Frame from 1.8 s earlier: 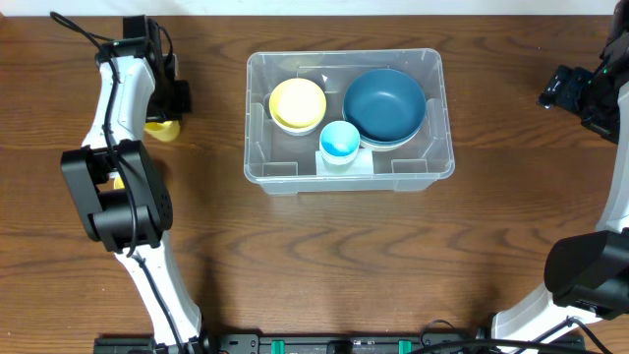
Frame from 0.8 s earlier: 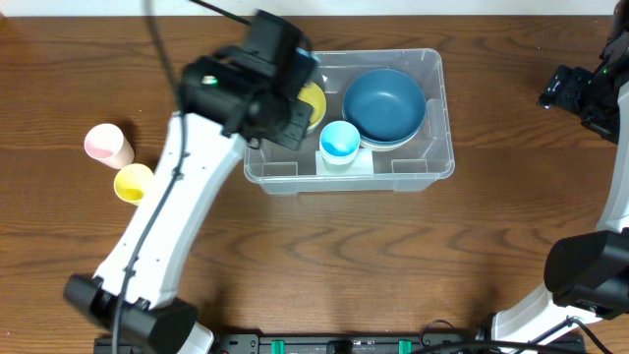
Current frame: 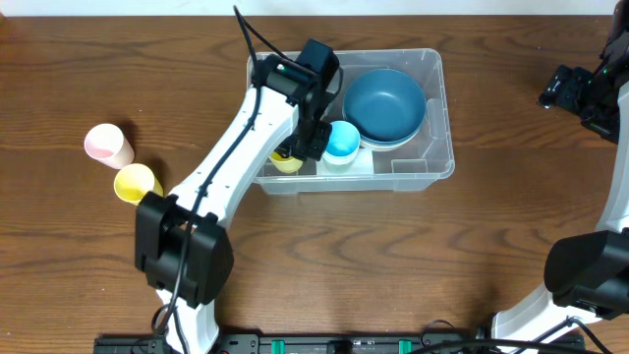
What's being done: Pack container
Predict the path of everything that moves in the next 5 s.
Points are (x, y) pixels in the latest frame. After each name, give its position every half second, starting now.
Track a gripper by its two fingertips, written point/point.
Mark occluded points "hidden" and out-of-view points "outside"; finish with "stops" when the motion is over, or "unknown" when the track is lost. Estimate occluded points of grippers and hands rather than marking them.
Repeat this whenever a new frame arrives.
yellow cup: (138, 186) (138, 186) (138, 186) (138, 186) (138, 186) (138, 186) (138, 186) (138, 186) (138, 186) (143, 185) (163, 171)
robot's left gripper: (302, 153)/(303, 154) (303, 159)/(304, 159) (307, 152)/(308, 152) (299, 158)/(300, 158) (286, 158)/(302, 158) (286, 132)/(314, 132) (169, 124)/(210, 113) (134, 173)/(167, 157) (135, 174)/(163, 160) (161, 174)/(162, 173) (199, 146)/(200, 146)

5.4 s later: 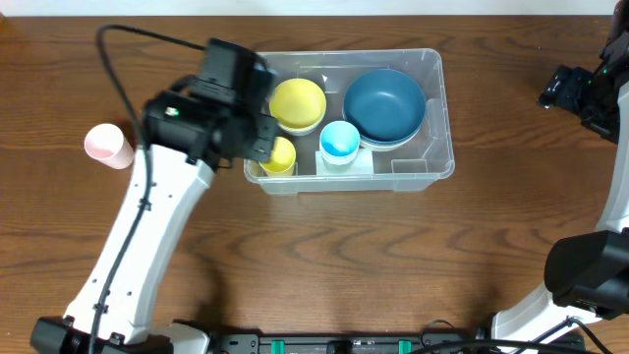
pink cup: (109, 146) (109, 146) (109, 146) (109, 146) (109, 146) (109, 146) (112, 149) (118, 156) (124, 163) (147, 141) hidden
robot's left gripper: (263, 135)/(264, 135) (289, 150)/(290, 150) (281, 149)/(302, 159) (248, 119)/(277, 127) (103, 77)/(147, 67) (94, 125)/(128, 108) (110, 134)/(132, 122) (125, 145)/(133, 141) (134, 155)/(135, 155) (183, 133)/(184, 133) (240, 119)/(241, 120)

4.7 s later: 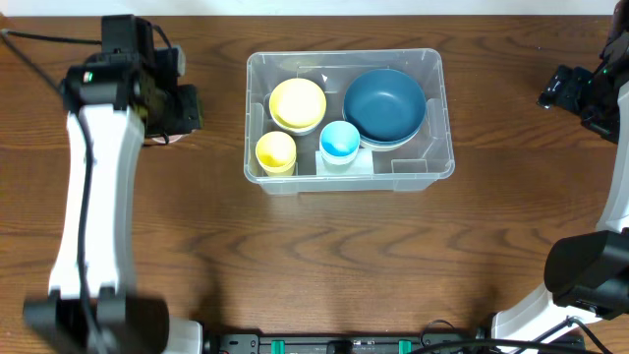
pink cup: (161, 125) hidden hidden hidden hidden (275, 150) stops
robot's left gripper: (194, 116)/(195, 116) (266, 133)/(267, 133) (281, 151)/(282, 152) (270, 145)/(293, 158) (233, 134)/(272, 149) (173, 163)/(238, 182) (146, 201)/(216, 224) (129, 221)/(202, 244) (57, 279)/(153, 287) (112, 200)/(189, 204) (156, 187)/(217, 193)

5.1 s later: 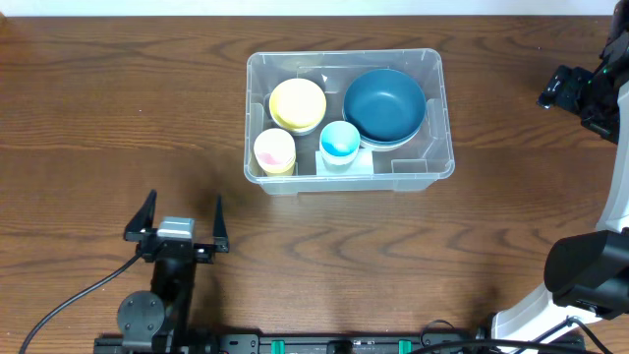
robot's left gripper: (160, 187)/(220, 194) (174, 186)/(229, 194) (179, 193)/(232, 202) stops
robot's right gripper: (551, 107)/(605, 134) (551, 107)/(605, 134) (551, 107)/(605, 134) (551, 107)/(605, 134) (550, 106)/(604, 134) (480, 96)/(539, 110) (480, 64)/(548, 76) (508, 124)/(566, 131) (495, 179)/(546, 184) (475, 187)/(525, 191) (462, 195)/(512, 198)

